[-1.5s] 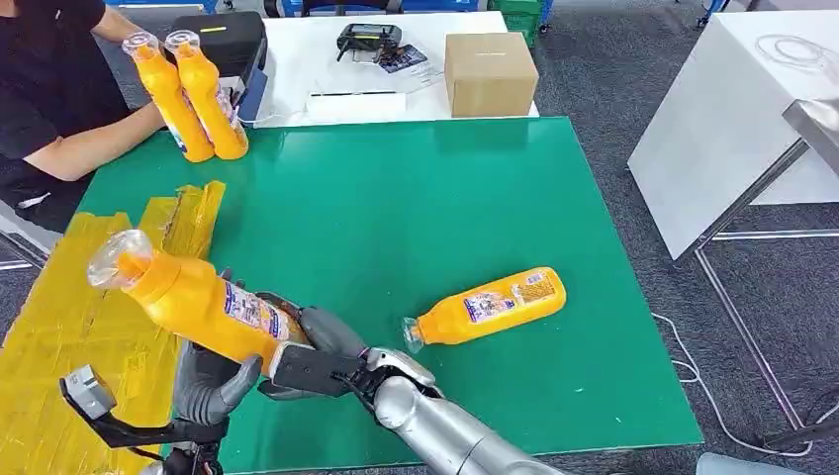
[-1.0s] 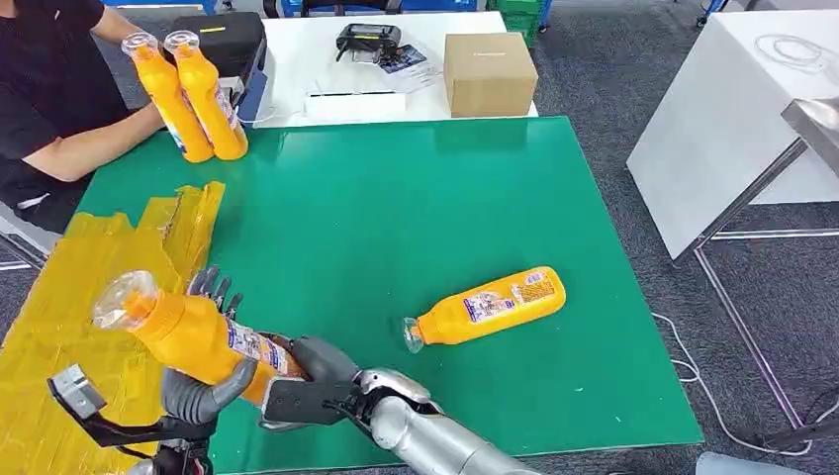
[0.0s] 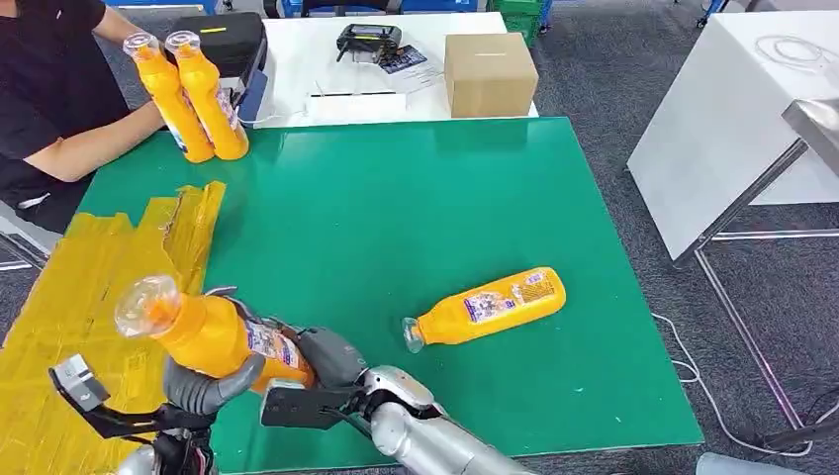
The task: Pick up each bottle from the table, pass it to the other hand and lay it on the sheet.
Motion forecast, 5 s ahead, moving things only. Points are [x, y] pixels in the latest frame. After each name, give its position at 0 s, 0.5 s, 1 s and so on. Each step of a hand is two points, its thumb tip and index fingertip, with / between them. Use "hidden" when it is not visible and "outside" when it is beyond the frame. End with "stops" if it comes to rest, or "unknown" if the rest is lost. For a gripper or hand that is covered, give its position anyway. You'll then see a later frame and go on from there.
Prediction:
orange juice bottle: [225, 341] [191, 350] [156, 360] [122, 369] [123, 369] [123, 363] [126, 359] [129, 354] [131, 352] hidden hidden
orange juice bottle: [489, 307] [489, 307] [489, 307] [489, 307] [489, 307] [489, 307] [483, 305] [477, 303] [465, 299] [444, 294] [431, 290]
left robot hand: [260, 358]/[235, 289] [229, 358]/[209, 293] [198, 357]/[184, 297] [166, 357]/[159, 300] [161, 349]/[144, 291] [160, 339]/[156, 281] [170, 329]/[173, 268] [180, 320]/[189, 255] [186, 318]/[198, 247] [184, 324]/[195, 249] [184, 328]/[193, 251]
right robot hand: [270, 391]/[257, 319] [343, 365]/[327, 285] [415, 339]/[398, 252] [488, 312]/[468, 218] [505, 299]/[496, 211] [515, 302]/[505, 240] [508, 307]/[500, 253] [500, 313]/[495, 265] [488, 316]/[485, 272] [470, 315]/[468, 270] [459, 315]/[458, 269]
human hand on the left: outside outside outside outside outside [160, 72]/[176, 81] [138, 164]/[126, 186] [116, 256]/[77, 291] [102, 311]/[47, 354] outside outside

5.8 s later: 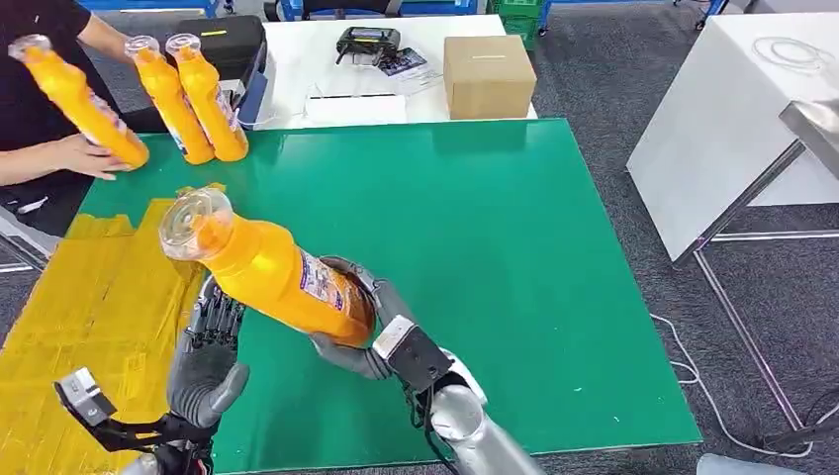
orange juice bottle: [85, 109] [124, 109] [139, 109] stops
orange juice bottle: [277, 276] [263, 290] [261, 315] [268, 348] [277, 368] [285, 371] [285, 373] [281, 378] [277, 379] [283, 356] [283, 356]
left robot hand: [244, 367]/[214, 278] [260, 371]/[208, 295] [272, 373]/[220, 292] [281, 375]/[244, 275] [291, 374]/[269, 271] [298, 373]/[281, 289] [300, 377]/[269, 310] [286, 390]/[270, 326] [270, 400]/[271, 337] [270, 420]/[258, 318] [270, 420]/[258, 318]
right robot hand: [315, 339]/[319, 260] [305, 348]/[307, 271] [300, 371]/[303, 297] [297, 404]/[304, 332] [295, 426]/[307, 356] [296, 430]/[311, 360] [296, 432]/[312, 361] [312, 424]/[314, 356] [330, 411]/[316, 348] [334, 392]/[324, 327] [334, 392]/[323, 327]
human hand on the left: [105, 139]/[132, 165] [135, 137]/[160, 166] [139, 119]/[161, 143] [126, 90]/[146, 103] [118, 72]/[136, 79] outside outside outside outside outside outside

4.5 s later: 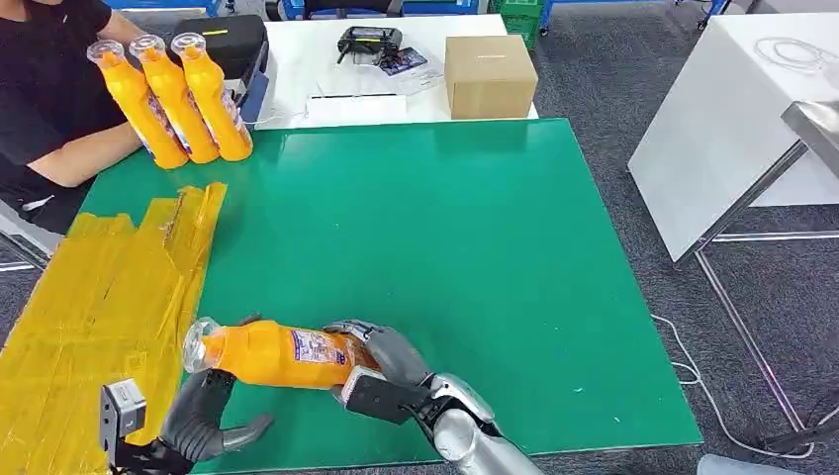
orange juice bottle: [283, 356] [283, 356] [267, 355] [250, 354] [248, 356] [270, 364] [291, 372] [289, 384] [282, 397] [277, 405] [277, 404]
left robot hand: [270, 420]/[258, 318] [270, 420]/[258, 318] [243, 400]/[255, 300] [217, 380]/[251, 282] [215, 374]/[256, 280] [251, 391]/[273, 301] [286, 407]/[290, 322] [288, 425]/[289, 337] [282, 443]/[283, 350] [277, 454]/[278, 359] [275, 454]/[277, 360]
right robot hand: [334, 392]/[324, 327] [334, 392]/[323, 327] [312, 397]/[301, 329] [290, 402]/[280, 331] [278, 409]/[271, 336] [282, 419]/[282, 345] [285, 428]/[292, 354] [282, 440]/[292, 361] [278, 451]/[290, 368] [275, 458]/[288, 373] [275, 458]/[288, 373]

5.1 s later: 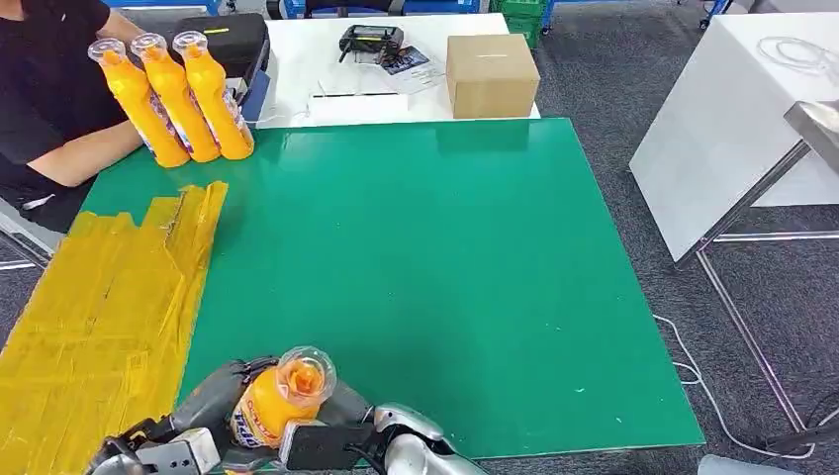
orange juice bottle: [278, 403] [237, 374] [232, 370] [226, 366] [220, 362] [218, 361] [217, 360] [215, 360] [207, 353] [184, 340] [179, 331]
left robot hand: [275, 454]/[278, 360] [237, 415]/[236, 339] [234, 415]/[240, 325] [231, 415]/[245, 312] [228, 415]/[249, 299] [231, 412]/[248, 307] [233, 409]/[247, 315] [236, 407]/[246, 323] [231, 396]/[236, 317] [211, 377]/[186, 321] [207, 365]/[158, 320]
right robot hand: [275, 458]/[288, 373] [254, 428]/[265, 345] [254, 423]/[259, 340] [254, 418]/[253, 335] [254, 413]/[246, 331] [252, 419]/[246, 329] [249, 424]/[246, 327] [246, 429]/[245, 325] [252, 422]/[247, 312] [268, 397]/[260, 299] [284, 377]/[268, 293]

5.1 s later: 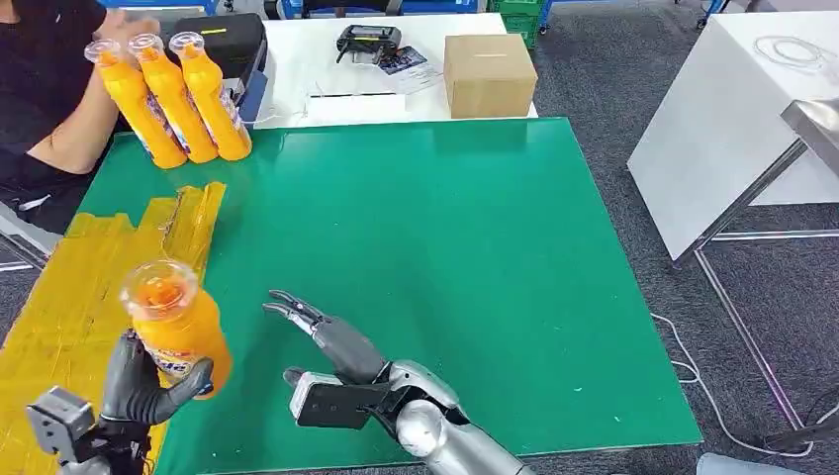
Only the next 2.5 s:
orange juice bottle: [180, 329] [161, 323] [160, 347] [157, 353] [144, 386] [136, 405]
left robot hand: [207, 363]/[155, 319] [181, 346]/[163, 293] [181, 363]/[174, 314] [168, 356]/[158, 304] [101, 338]/[67, 329] [62, 327]/[13, 344]
right robot hand: [287, 374]/[269, 293] [312, 363]/[290, 277] [322, 356]/[296, 270] [325, 353]/[299, 267] [330, 356]/[307, 268] [333, 357]/[312, 269]
human hand on the left: [121, 13]/[153, 21] [102, 3]/[126, 1] [103, 3]/[128, 2] [96, 16]/[122, 18] [105, 85]/[118, 94] [110, 126]/[115, 139]

